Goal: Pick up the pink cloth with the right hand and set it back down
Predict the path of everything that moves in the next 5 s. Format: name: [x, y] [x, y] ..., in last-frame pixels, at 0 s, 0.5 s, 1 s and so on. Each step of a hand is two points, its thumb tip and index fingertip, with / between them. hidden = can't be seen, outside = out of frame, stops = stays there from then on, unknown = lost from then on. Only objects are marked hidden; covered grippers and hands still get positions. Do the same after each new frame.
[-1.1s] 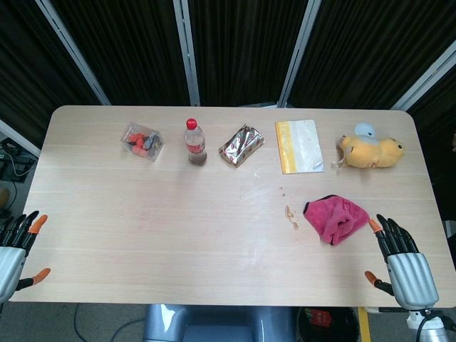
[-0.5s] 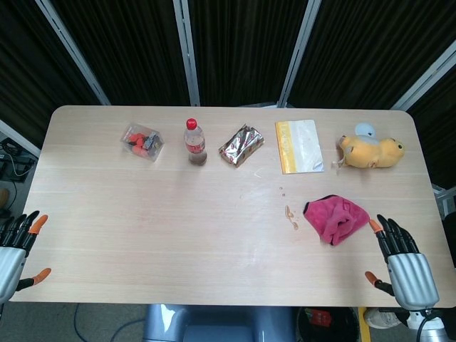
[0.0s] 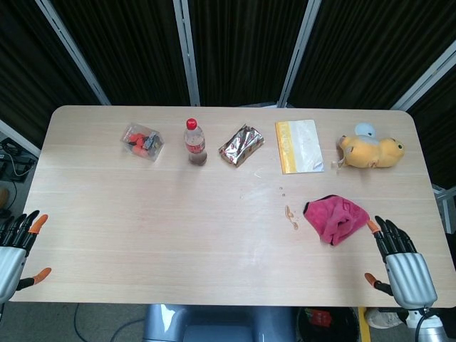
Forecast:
pink cloth: [336, 218] [336, 218] [336, 218] [336, 218] [336, 218] [333, 218] [320, 216] [297, 216] [280, 218] [289, 212] [300, 201]
right robot hand: [366, 274]/[368, 221] [351, 259]/[351, 207] [340, 241]/[345, 193] [336, 235]/[342, 198] [335, 230]/[340, 203] [335, 229]/[337, 211] [318, 228]/[317, 211] [288, 232]/[285, 214] [270, 236]/[268, 220] [286, 222]/[286, 206] [299, 208]/[300, 192]

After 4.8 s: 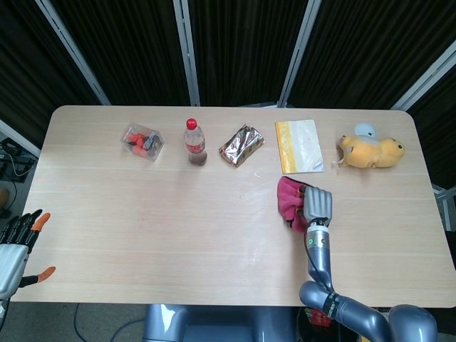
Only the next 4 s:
pink cloth: [299, 203] [304, 198] [285, 198] [273, 199] [294, 196] [313, 196] [311, 216] [306, 237] [304, 248]
right robot hand: [297, 211]/[299, 194] [302, 202]/[304, 186] [275, 206]/[275, 190] [265, 208]/[265, 192] [298, 199]/[301, 182] [317, 200]/[319, 184] [320, 224]/[323, 203] [327, 239]/[330, 199] [331, 247]/[334, 197]

